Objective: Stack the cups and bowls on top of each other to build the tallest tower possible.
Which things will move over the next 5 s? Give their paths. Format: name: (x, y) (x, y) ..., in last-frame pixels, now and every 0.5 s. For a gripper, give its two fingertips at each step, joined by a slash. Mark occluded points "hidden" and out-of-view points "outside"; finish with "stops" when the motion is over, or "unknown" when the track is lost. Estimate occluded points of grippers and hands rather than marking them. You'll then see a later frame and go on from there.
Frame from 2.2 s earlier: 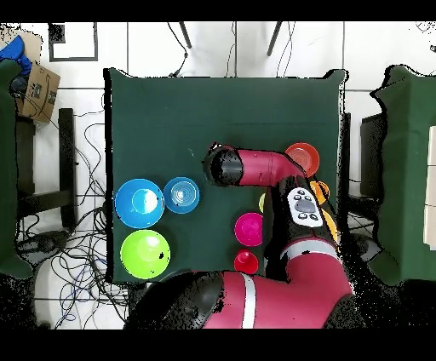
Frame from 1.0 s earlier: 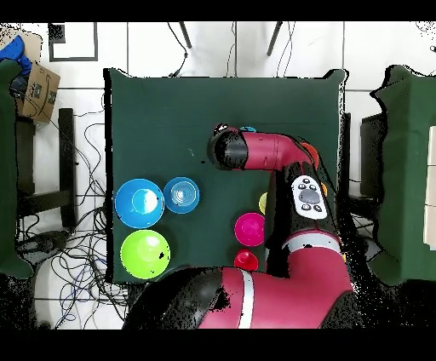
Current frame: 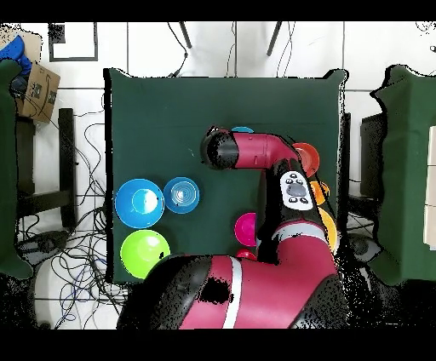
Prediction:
gripper: (227, 135)/(227, 135) (227, 135)/(227, 135) (224, 134)/(229, 136) (218, 136)/(229, 141) (216, 143)/(227, 148) (214, 145)/(226, 150) (207, 146)/(219, 151) (196, 152)/(209, 157) (178, 167)/(190, 172) (159, 174)/(171, 180) (152, 178)/(164, 184)

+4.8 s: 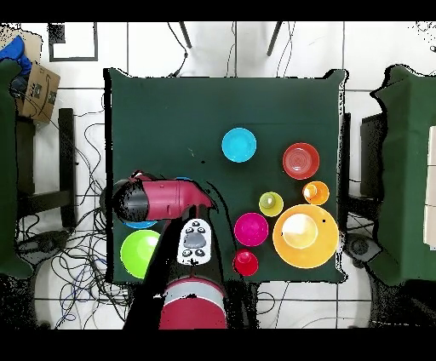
large blue bowl: (140, 203) (140, 203) (140, 203) (140, 203) (140, 203) (142, 205) (146, 210) (144, 220) (143, 220) (143, 215) (144, 205)
gripper: (153, 176)/(165, 182) (155, 179)/(167, 185) (160, 186)/(172, 192) (161, 195)/(172, 201) (162, 204)/(173, 210) (161, 211)/(172, 217) (157, 218)/(168, 223) (157, 219)/(169, 223) (157, 219)/(168, 224) (150, 222)/(161, 228) (137, 222)/(148, 228)

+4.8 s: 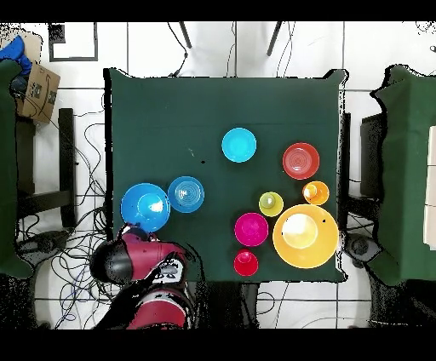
large blue bowl: (146, 208) (142, 201) (142, 200) (145, 204) (149, 211) (151, 215) (155, 218) (155, 218) (150, 209) (146, 201) (144, 197)
gripper: (141, 223)/(152, 229) (134, 217)/(146, 223) (133, 215)/(145, 222) (135, 216)/(147, 223) (149, 221)/(160, 228) (166, 223)/(176, 231) (172, 225)/(182, 233) (169, 226)/(179, 233) (158, 219)/(168, 226) (155, 209)/(165, 216) (156, 200)/(166, 207)

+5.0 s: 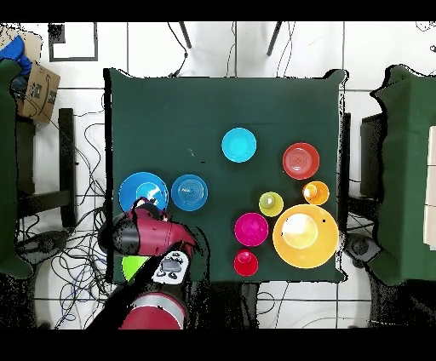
large blue bowl: (144, 196) (144, 196) (144, 196) (144, 195) (146, 192) (147, 191) (148, 189) (152, 182) (157, 177) (158, 173) (165, 168)
gripper: (157, 199)/(167, 207) (158, 199)/(168, 206) (159, 198)/(169, 206) (167, 203)/(168, 203) (168, 202)/(168, 202) (168, 202)/(168, 202) (169, 200)/(169, 200) (174, 192)/(174, 192) (177, 190)/(177, 190) (175, 187)/(175, 187) (182, 182)/(182, 182)

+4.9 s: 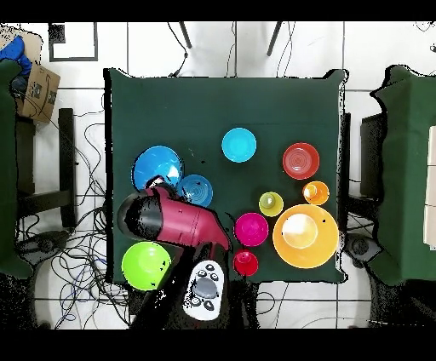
large blue bowl: (158, 170) (181, 161) (207, 150) (216, 143) (217, 140) (218, 140) (226, 138) (230, 132) (227, 132) (229, 129) (234, 129)
gripper: (176, 185)/(176, 185) (196, 177)/(196, 177) (228, 164)/(228, 164) (240, 156)/(240, 156) (238, 154)/(238, 154) (240, 153)/(240, 153) (247, 150)/(247, 150) (251, 145)/(251, 145) (248, 144)/(248, 144) (248, 140)/(248, 140) (258, 142)/(258, 142)

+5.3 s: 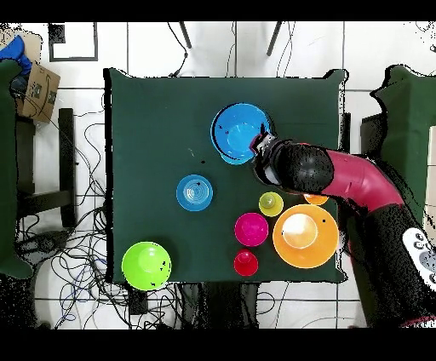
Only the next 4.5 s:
large blue bowl: (240, 131) (244, 136) (240, 147) (230, 151) (226, 153) (225, 145) (229, 134) (229, 128) (227, 131) (228, 132)
gripper: (266, 147)/(266, 147) (267, 153)/(267, 153) (262, 161)/(262, 161) (253, 163)/(253, 163) (249, 162)/(249, 162) (249, 153)/(249, 153) (252, 143)/(252, 143) (251, 140)/(251, 140) (249, 143)/(249, 143) (251, 144)/(251, 144)

